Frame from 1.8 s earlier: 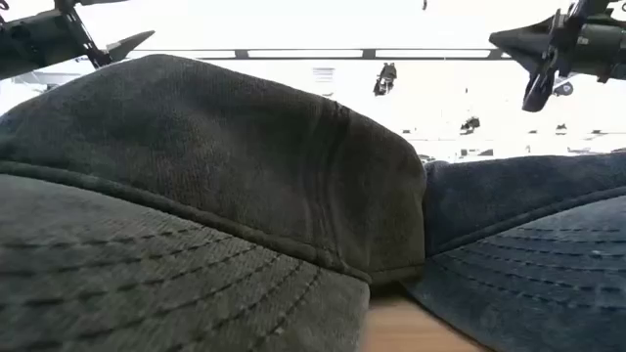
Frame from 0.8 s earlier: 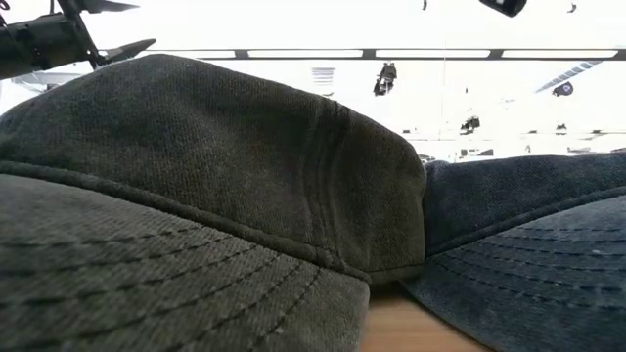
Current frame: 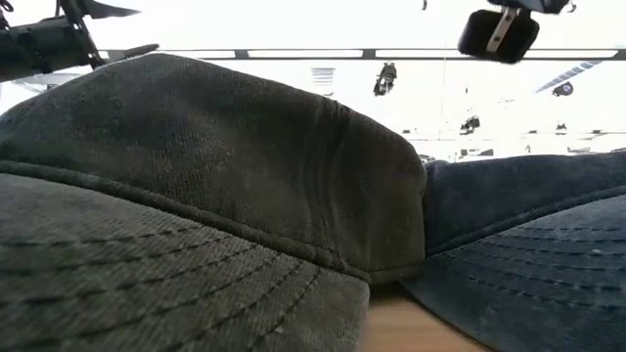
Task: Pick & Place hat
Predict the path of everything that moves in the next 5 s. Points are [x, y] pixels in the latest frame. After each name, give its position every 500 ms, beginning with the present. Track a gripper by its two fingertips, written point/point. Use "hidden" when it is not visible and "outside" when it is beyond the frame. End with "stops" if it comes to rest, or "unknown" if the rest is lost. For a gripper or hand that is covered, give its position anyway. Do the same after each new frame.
blue baseball cap: [536, 248] [536, 248] [536, 248] [536, 248] [536, 248] [536, 249] [537, 250] [536, 235] [512, 161] [460, 31] [383, 45]
robot's right gripper: [556, 7]/[554, 9] [547, 67]/[519, 108] [505, 132]/[483, 161] [541, 186]/[513, 212] [519, 198]/[494, 223] [550, 216]/[523, 241] [554, 251]/[552, 253] [528, 204]/[528, 204] [514, 62]/[514, 62] outside outside

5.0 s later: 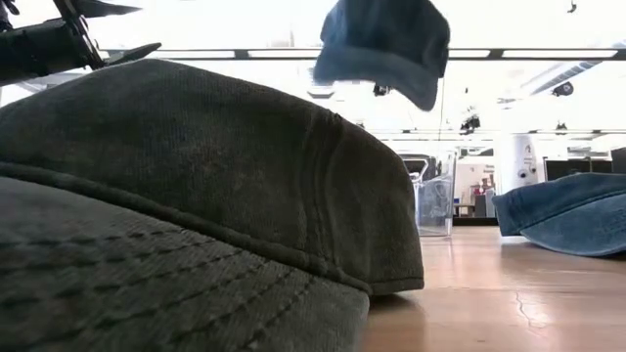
blue baseball cap: [383, 45] [373, 98] [381, 154] [386, 176] stops
robot's right gripper: outside [386, 53]/[386, 53] [385, 107]/[385, 107] [390, 134]/[390, 134] [383, 134]/[383, 134] [379, 120]/[379, 119] [421, 41]/[420, 51] [519, 21]/[513, 37] [582, 126]/[570, 132] [615, 184]/[600, 188] [606, 184]/[594, 194]

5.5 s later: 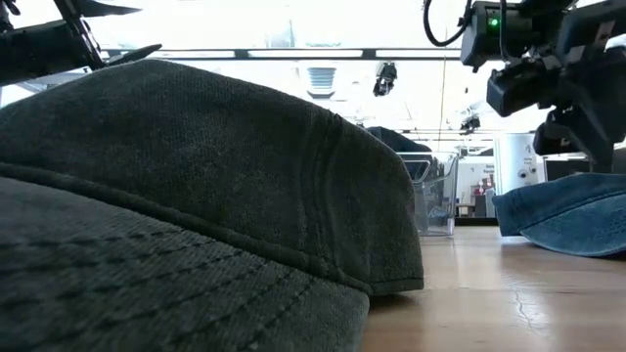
blue baseball cap: [575, 214] [575, 214] [574, 216] [569, 214] [568, 196] [559, 119] [479, 67] [406, 81] [389, 114] [389, 149] [388, 176]
robot's right gripper: [613, 143]/[604, 162] outside/[618, 173] outside/[624, 209] [622, 195]/[617, 204] [614, 188]/[614, 188] [588, 99]/[588, 99] [481, 37]/[481, 37] [409, 84]/[409, 84] [392, 85]/[392, 85] [390, 139]/[390, 139] [394, 165]/[394, 165]

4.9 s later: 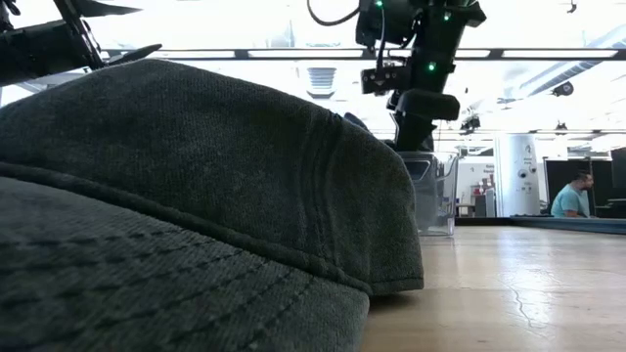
robot's left gripper: [153, 42]/[140, 10] [153, 41]/[139, 9] [153, 39]/[138, 7] [147, 19]/outside [155, 2]/outside [174, 3]/outside outside [184, 2]/outside [176, 28]/outside [183, 45]/[173, 4] [216, 65]/[200, 24]
robot's right gripper: [394, 165]/[394, 165] [377, 151]/[377, 149] [385, 94]/[384, 95] outside outside outside outside [517, 12]/[517, 12] [515, 17]/[515, 17] stops

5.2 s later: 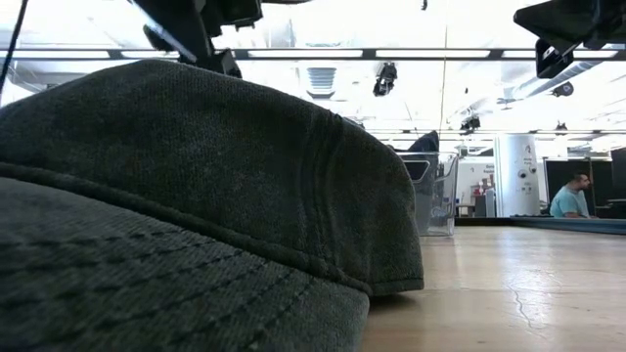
dark grey baseball cap: [188, 219] [188, 219] [188, 219] [182, 228] [241, 177] [268, 118] [275, 53] [278, 66] [278, 119] [278, 130] [279, 141]
robot's left gripper: [236, 67]/[217, 25] [281, 135]/[266, 101] [273, 190]/[252, 162] [273, 203]/[270, 201] [298, 29]/[298, 28] outside outside outside [277, 37]/[277, 37] [283, 73]/[283, 73] [280, 81]/[280, 81]

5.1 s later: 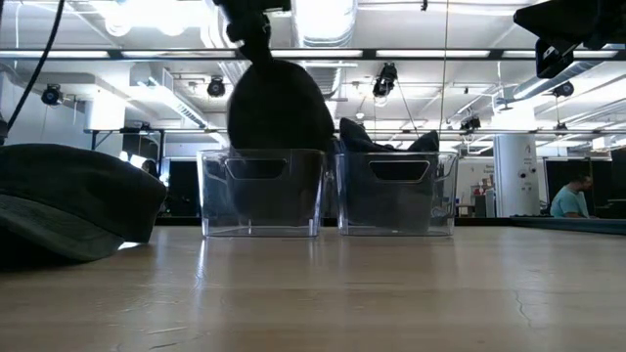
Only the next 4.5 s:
dark grey baseball cap: [279, 143] [273, 156] [273, 132] [270, 129] [271, 147] [271, 153] [272, 159] [281, 168] [281, 176] [284, 187]
robot's left gripper: [276, 70]/[276, 70] [263, 104]/[263, 104] [268, 60]/[268, 60] [262, 51]/[262, 51] [260, 77]/[260, 77] [266, 71]/[266, 71] [271, 110]/[271, 110] [278, 113]/[278, 113] [284, 120]/[285, 120] [274, 102]/[276, 100]

